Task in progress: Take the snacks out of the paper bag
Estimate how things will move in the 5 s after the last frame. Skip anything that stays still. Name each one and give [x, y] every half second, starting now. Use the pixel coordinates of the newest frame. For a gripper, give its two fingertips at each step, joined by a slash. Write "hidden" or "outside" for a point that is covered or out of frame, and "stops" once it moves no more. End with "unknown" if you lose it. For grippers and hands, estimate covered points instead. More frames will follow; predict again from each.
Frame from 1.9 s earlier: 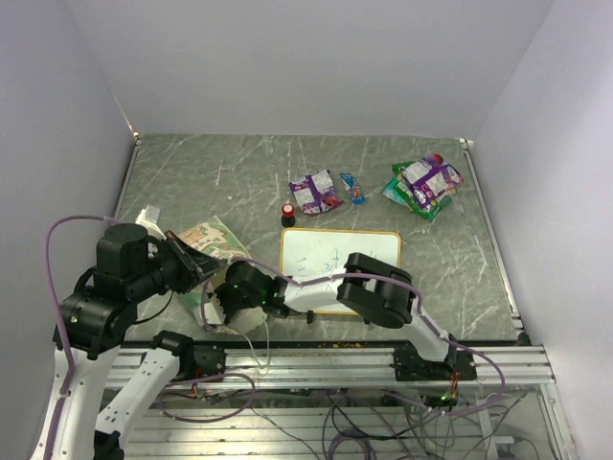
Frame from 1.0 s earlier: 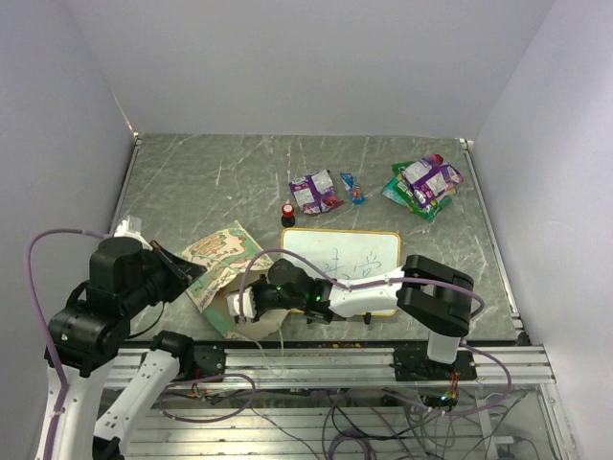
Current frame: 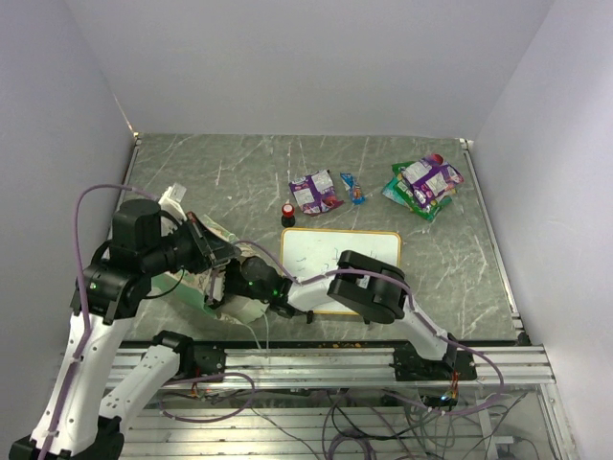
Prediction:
green printed paper bag: [209, 272] [190, 271] [203, 280] [214, 274] [214, 274] [205, 271] [197, 268] [203, 269] [213, 269] [206, 261] [187, 231]
robot's left gripper: [240, 251]/[240, 251] [252, 205]/[252, 205] [220, 268]/[220, 268] [199, 281]/[199, 281] [202, 274]/[202, 274] [212, 270]/[212, 270] [205, 283]/[205, 283] [203, 292]/[203, 292] [202, 271]/[202, 271] [206, 249]/[206, 249] [204, 229]/[204, 229]
robot's right gripper: [203, 283]/[205, 260] [182, 285]/[184, 262] [211, 282]/[213, 260] [227, 282]/[229, 260] [208, 283]/[212, 261] [196, 277]/[206, 256] [198, 256]/[199, 254] [223, 259]/[224, 259] [217, 284]/[221, 273] [212, 283]/[220, 265] [187, 257]/[198, 239]

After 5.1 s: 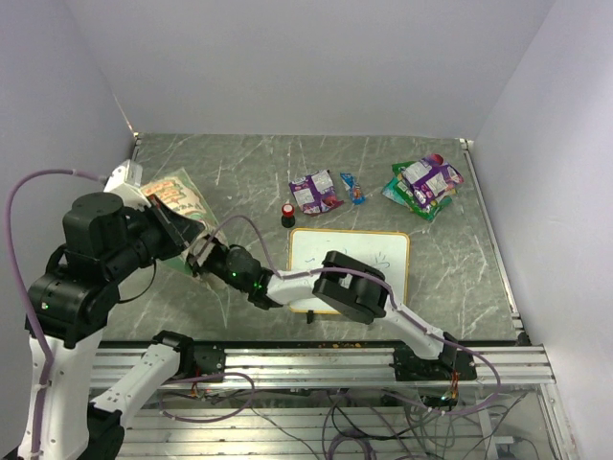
green printed paper bag: [184, 226] [180, 222] [192, 239] [208, 263] [210, 267] [236, 267] [230, 283] [228, 287] stops
red snack packet: hidden hidden hidden hidden [235, 270] [294, 185] [325, 159] [343, 156] [350, 158] [348, 161] [344, 159]
robot's left gripper: [203, 225]/[203, 225] [196, 227]/[196, 227] [194, 243]/[194, 243] [204, 265]/[204, 265] [205, 250]/[205, 250] [195, 191]/[195, 191] [180, 268]/[180, 268] [176, 271]/[185, 259] [158, 282]/[175, 258] [136, 258]/[161, 229] [139, 226]/[169, 203]
robot's right gripper: [183, 250]/[195, 232] [175, 221]/[189, 204] [199, 237]/[201, 234] [219, 265]/[219, 264] [253, 275]/[253, 274] [297, 187]/[297, 186] [329, 161]/[330, 161] [358, 154]/[359, 154] [351, 161]/[352, 161] [350, 161]/[351, 161] [345, 162]/[346, 162]

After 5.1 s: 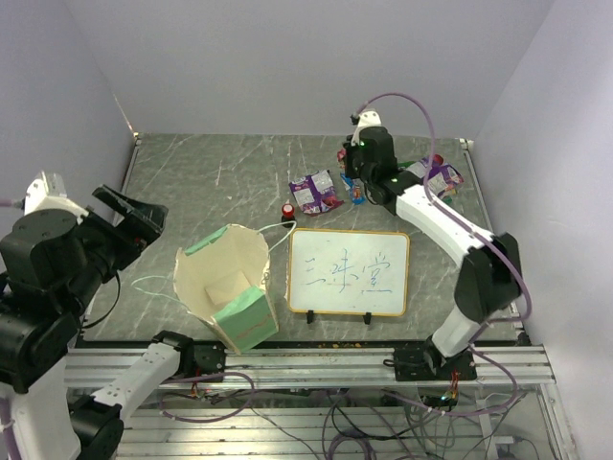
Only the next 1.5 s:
red snack packet: [344, 159] [348, 188] [349, 195] [349, 195]
robot's left gripper: [135, 233]/[164, 208] [147, 211]/[179, 192] [150, 190]/[181, 172] [146, 187]/[176, 169]
robot's right gripper: [346, 159]/[347, 159] [339, 181]/[348, 180] [349, 156]/[385, 154] [440, 136]/[478, 136]

